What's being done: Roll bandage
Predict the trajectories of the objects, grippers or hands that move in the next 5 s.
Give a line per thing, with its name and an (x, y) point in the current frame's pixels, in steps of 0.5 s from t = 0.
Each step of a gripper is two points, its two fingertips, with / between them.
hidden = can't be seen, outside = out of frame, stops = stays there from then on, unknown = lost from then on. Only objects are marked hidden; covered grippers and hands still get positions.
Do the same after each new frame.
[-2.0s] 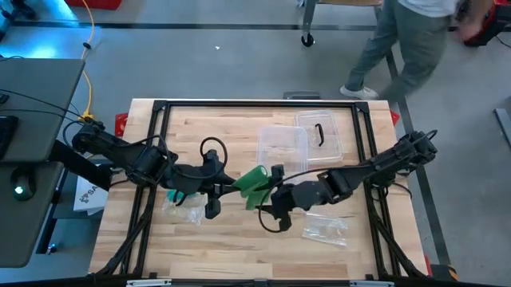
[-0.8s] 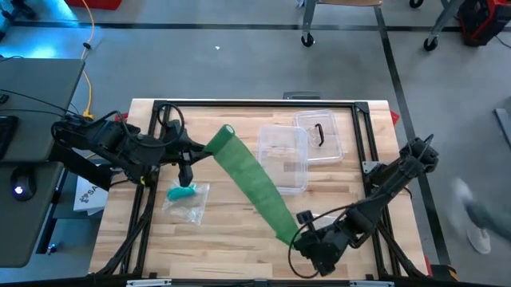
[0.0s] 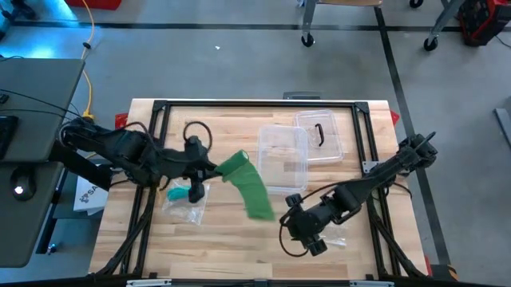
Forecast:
green bandage roll: (247, 180) (245, 187) (244, 194) (244, 198) (246, 195) stops
robot's left gripper: (221, 168)/(222, 172) (228, 199)/(228, 203) (230, 191)/(230, 195) (231, 189)/(231, 193) (232, 188)/(232, 192) (232, 181)/(233, 184) (233, 178)/(233, 181) (235, 179)/(235, 182) (235, 179)/(235, 182) (235, 180)/(236, 182) (235, 195)/(235, 200)
robot's right gripper: (292, 239)/(286, 228) (271, 219)/(269, 203) (257, 212)/(258, 196) (252, 205)/(253, 190) (253, 208)/(252, 193) (256, 200)/(258, 185) (254, 199)/(258, 184) (254, 203)/(258, 188) (254, 195)/(261, 182) (250, 203)/(254, 189) (252, 206)/(252, 198)

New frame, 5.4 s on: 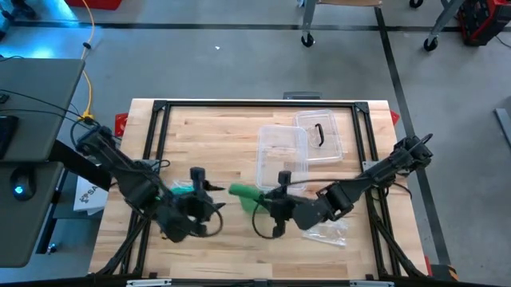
green bandage roll: (248, 196) (263, 222) (264, 238) (264, 238) (264, 238) (263, 235) (262, 232) (261, 228) (260, 222) (257, 225) (257, 230)
robot's left gripper: (226, 188)/(226, 201) (223, 214)/(223, 230) (240, 219)/(242, 236) (252, 224)/(251, 249) (258, 226)/(254, 250) (259, 223)/(257, 246) (257, 232)/(256, 243) (237, 216)/(239, 236) (245, 208)/(248, 228) (247, 207)/(249, 227) (253, 218)/(251, 238)
robot's right gripper: (255, 198)/(255, 197) (276, 233)/(276, 232) (278, 241)/(278, 241) (277, 242)/(277, 242) (276, 240)/(276, 240) (276, 240)/(276, 239) (276, 240)/(276, 239) (269, 224)/(269, 224) (267, 226)/(267, 225) (270, 235)/(270, 235) (270, 234)/(270, 234)

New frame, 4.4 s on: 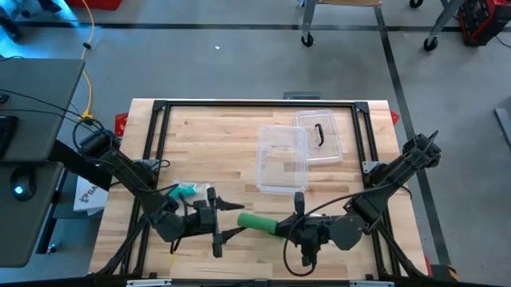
robot's left gripper: (245, 206)/(248, 225) (253, 216)/(251, 237) (252, 223)/(251, 236) (250, 219)/(250, 230) (246, 220)/(247, 230) (245, 218)/(245, 227) (245, 213)/(246, 223) (245, 213)/(247, 225) (249, 204)/(251, 221) (256, 205)/(257, 221) (256, 207)/(257, 217)
robot's right gripper: (270, 233)/(270, 232) (271, 236)/(270, 236) (270, 234)/(270, 233) (272, 234)/(271, 223) (282, 239)/(278, 219) (271, 242)/(267, 222) (263, 233)/(260, 214) (261, 222)/(260, 217) (265, 217)/(264, 213) (268, 217)/(268, 214) (269, 215)/(269, 211)

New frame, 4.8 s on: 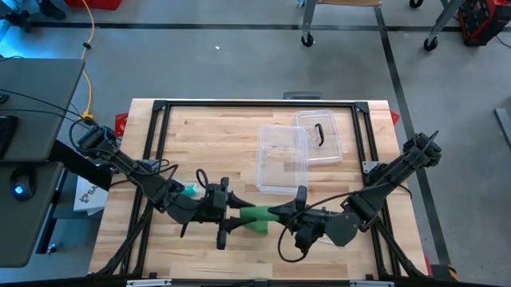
green bandage roll: (258, 217) (254, 215) (252, 215) (250, 215) (254, 211) (257, 208) (257, 208) (255, 209) (250, 210) stops
robot's left gripper: (256, 207)/(256, 218) (254, 205)/(254, 215) (249, 206)/(249, 216) (250, 205)/(249, 215) (250, 199)/(251, 216) (257, 198)/(257, 212) (258, 200)/(257, 211) (256, 204)/(255, 213) (249, 204)/(249, 213) stops
robot's right gripper: (269, 215)/(269, 212) (271, 221)/(271, 207) (266, 223)/(265, 203) (264, 216)/(264, 209) (269, 208)/(269, 204) (270, 205)/(270, 203) (269, 209)/(270, 202) (288, 202)/(291, 189) (275, 202)/(277, 187) (273, 208)/(275, 192) (280, 223)/(281, 207)

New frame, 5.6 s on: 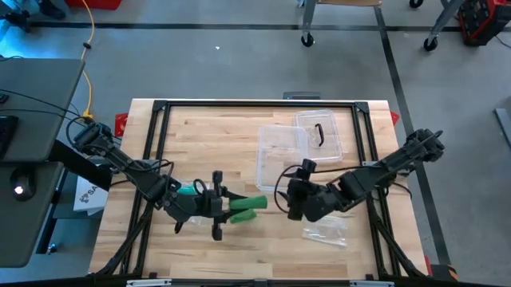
green bandage roll: (247, 206) (247, 206) (247, 206) (247, 205) (247, 205) (247, 205) (247, 205) (247, 207) (248, 211) (253, 212) (263, 209)
robot's left gripper: (248, 198)/(248, 207) (248, 197)/(249, 206) (248, 197)/(248, 206) (249, 197)/(249, 206) (249, 197)/(249, 206) (248, 197)/(249, 206) (248, 197)/(249, 206) (249, 200)/(249, 209) (250, 204)/(249, 213) (254, 203)/(252, 219) (257, 206)/(256, 217)
robot's right gripper: (277, 191)/(281, 176) (262, 207)/(264, 192) (271, 241)/(270, 220) (275, 251)/(272, 231) (270, 240)/(269, 219) (269, 241)/(268, 238) (270, 252)/(262, 229) (269, 224)/(270, 196) (259, 220)/(259, 197) (263, 209)/(263, 205) (271, 209)/(271, 206)

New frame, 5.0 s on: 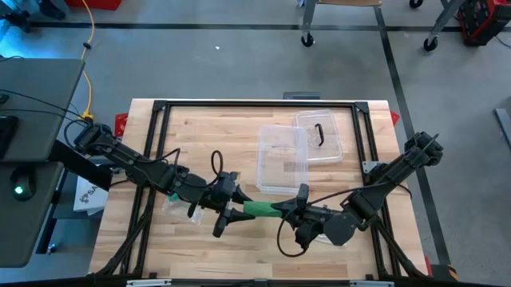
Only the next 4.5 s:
green bandage roll: (263, 209) (261, 213) (259, 213) (258, 210) (258, 210) (257, 211) (258, 212) (260, 208) (263, 205) (265, 199)
robot's right gripper: (271, 209)/(271, 206) (272, 209)/(272, 204) (270, 212)/(271, 196) (273, 215)/(273, 199) (270, 217)/(272, 200) (269, 220)/(268, 211) (267, 221)/(267, 204) (266, 215)/(265, 208) (273, 198)/(273, 193) (279, 187)/(280, 182)

